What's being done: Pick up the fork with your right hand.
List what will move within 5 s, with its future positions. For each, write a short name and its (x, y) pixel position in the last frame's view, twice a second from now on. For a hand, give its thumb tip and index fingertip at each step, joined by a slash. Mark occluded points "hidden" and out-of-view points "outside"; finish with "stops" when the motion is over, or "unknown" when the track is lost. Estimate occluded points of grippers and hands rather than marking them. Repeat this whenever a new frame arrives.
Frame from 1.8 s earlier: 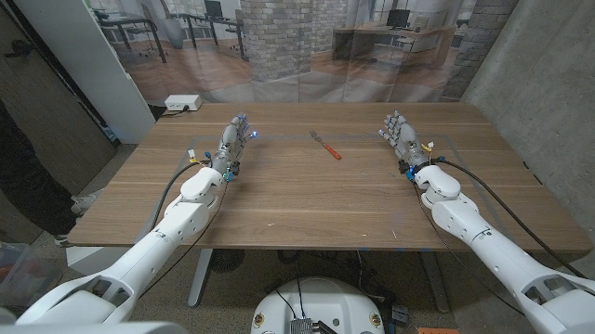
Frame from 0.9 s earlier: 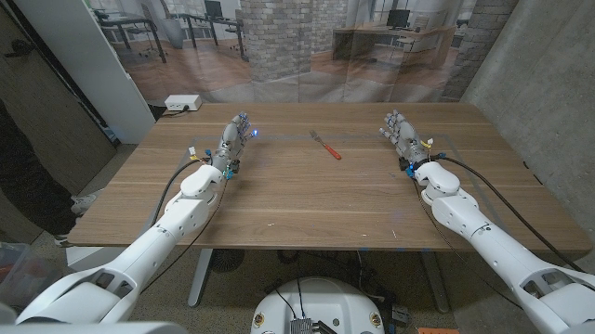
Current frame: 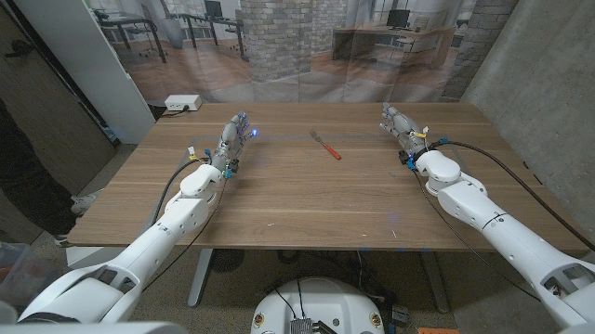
left hand: (255, 132)/(245, 114) (254, 132)/(245, 115) (253, 133)/(244, 116) (252, 134)/(242, 117) (251, 135)/(240, 117) (250, 135)/(239, 118) (249, 135)/(237, 118) stops
right hand: (380, 124)/(383, 107) (380, 122)/(378, 102) (378, 120)/(370, 101) (376, 118)/(363, 102) (374, 116)/(356, 104) (370, 114)/(351, 107) (363, 112)/(347, 109) (357, 114)/(342, 112) (354, 116)/(340, 117) (352, 120)/(337, 122) (353, 122)/(338, 126)

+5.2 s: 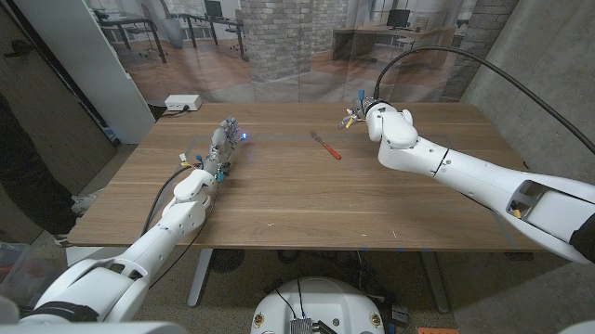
right hand: (353, 123)/(338, 127) (353, 126)/(338, 130) (352, 128)/(337, 131) (351, 130)/(337, 132) (350, 132)/(337, 134) (348, 136)/(336, 136) (345, 140)/(335, 139) (343, 143)/(334, 141) (340, 148)/(333, 144) (338, 151)/(333, 146) (336, 154)/(334, 147)

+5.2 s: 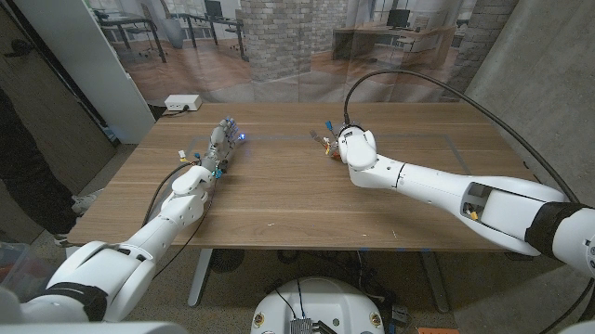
fork with red handle: (326, 146) (326, 146) (326, 146) (326, 146) (319, 148) (315, 151) (315, 151) (315, 149) (316, 145) (316, 141) (317, 137)
right hand: (335, 155)/(334, 148) (333, 156)/(334, 148) (333, 156)/(335, 148) (334, 156)/(336, 148) (334, 154)/(336, 148) (335, 154)/(334, 148) (335, 154)/(334, 147) (336, 151)/(334, 145) (337, 148)/(335, 141) (338, 144)/(336, 137) (339, 140)/(337, 133)

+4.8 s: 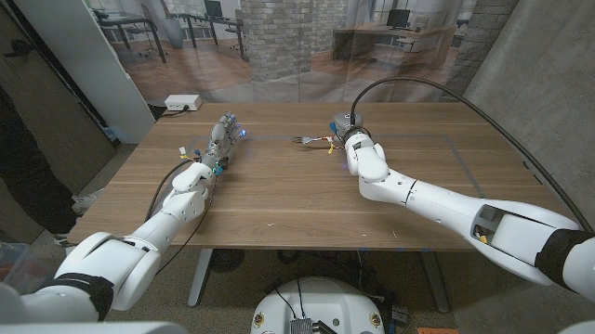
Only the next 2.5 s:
fork with red handle: (316, 139) (317, 135) (318, 130) (317, 125) (318, 120) (319, 115)
right hand: (338, 142)/(337, 135) (340, 137)/(338, 131) (340, 133)/(338, 126) (340, 128)/(338, 121) (340, 123)/(339, 116) (341, 118)/(339, 111)

